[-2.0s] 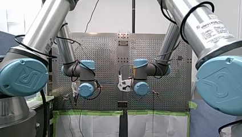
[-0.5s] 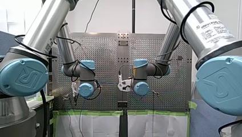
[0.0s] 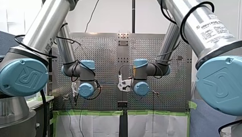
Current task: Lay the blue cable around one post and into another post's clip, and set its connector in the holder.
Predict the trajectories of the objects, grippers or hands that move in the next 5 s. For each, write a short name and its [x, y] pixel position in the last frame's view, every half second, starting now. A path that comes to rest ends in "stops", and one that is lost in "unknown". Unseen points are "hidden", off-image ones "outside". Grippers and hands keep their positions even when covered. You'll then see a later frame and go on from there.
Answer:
blue cable: [86, 98] [86, 98] [86, 98] [86, 98] [86, 98] [86, 98] [86, 98] [85, 98] [86, 96] [87, 89] [85, 82]
robot's left gripper: [95, 83] [95, 83] [95, 83] [95, 83] [95, 83] [95, 83] [94, 84] [93, 85] [95, 83] [97, 72] [94, 64]
robot's right gripper: [131, 81] [131, 81] [131, 81] [131, 81] [131, 81] [131, 85] [131, 86] [131, 86] [131, 85] [131, 75] [130, 58]

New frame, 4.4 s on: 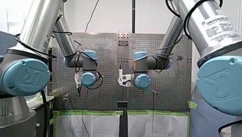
blue cable: [88, 91] [85, 84] [82, 78] [77, 74] [70, 71] [65, 69] [63, 69] stops
robot's left gripper: [97, 75] [95, 65] [90, 59] [85, 54] [79, 41] [74, 35] [68, 32] [66, 30] [64, 36] [67, 40] [68, 43]
robot's right gripper: [131, 79] [130, 63] [128, 46] [124, 46] [119, 41] [114, 38] [113, 33] [111, 36] [111, 37] [112, 38] [115, 39]

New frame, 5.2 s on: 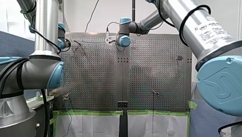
blue cable: [62, 67] [64, 65] [68, 61] [73, 59] [77, 58] [82, 57] [86, 59] [91, 62] [95, 65] [99, 69] [102, 69]
robot's left gripper: [68, 44] [67, 47] [69, 51] [69, 51] [70, 53] stops
robot's right gripper: [115, 40] [117, 46] [122, 55] [128, 61] [136, 66] [144, 71] [152, 76] [162, 88] [172, 104] [180, 107] [184, 100]

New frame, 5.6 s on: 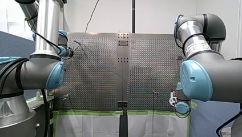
blue cable: [104, 70] [103, 71] [102, 73] [101, 74] [100, 76] [100, 78] [99, 79] [100, 78] [101, 76] stops
robot's left gripper: [71, 53] [72, 53] [72, 54] [74, 54] [75, 56] [79, 59] [78, 60] [74, 47] [71, 31] [75, 20] [74, 31]
robot's right gripper: [188, 99] [181, 99] [177, 99] [173, 98] [169, 98] [164, 98] [161, 98] [164, 98] [169, 99] [171, 99] [171, 99]

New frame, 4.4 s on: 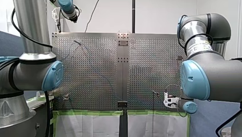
robot's left gripper: [74, 19] [74, 30] [75, 34] [72, 35] [70, 35] [70, 35] [70, 35] [73, 34] [84, 44] [93, 59] [99, 72]

